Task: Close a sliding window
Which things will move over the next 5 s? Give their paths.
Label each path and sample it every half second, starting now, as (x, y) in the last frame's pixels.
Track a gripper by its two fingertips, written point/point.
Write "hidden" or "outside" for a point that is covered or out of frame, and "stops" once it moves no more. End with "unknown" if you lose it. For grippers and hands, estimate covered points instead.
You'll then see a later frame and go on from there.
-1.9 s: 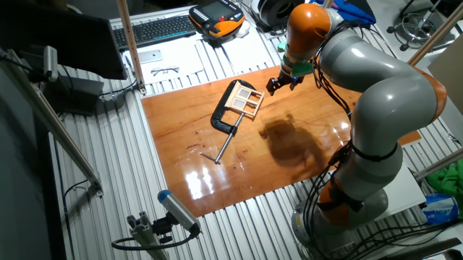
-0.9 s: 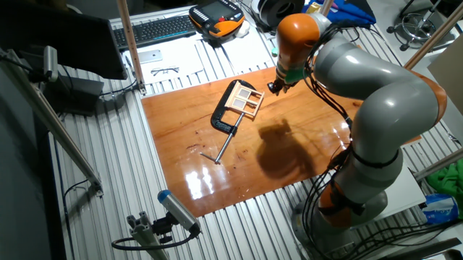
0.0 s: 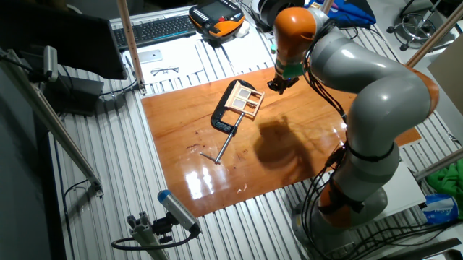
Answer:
gripper: (280, 93)/(280, 93) (280, 94)/(280, 94) (279, 94)/(279, 94) (277, 94)/(277, 94) (271, 96)/(271, 96) (261, 99)/(261, 99) (254, 99)/(254, 99) (248, 99)/(248, 99) stops

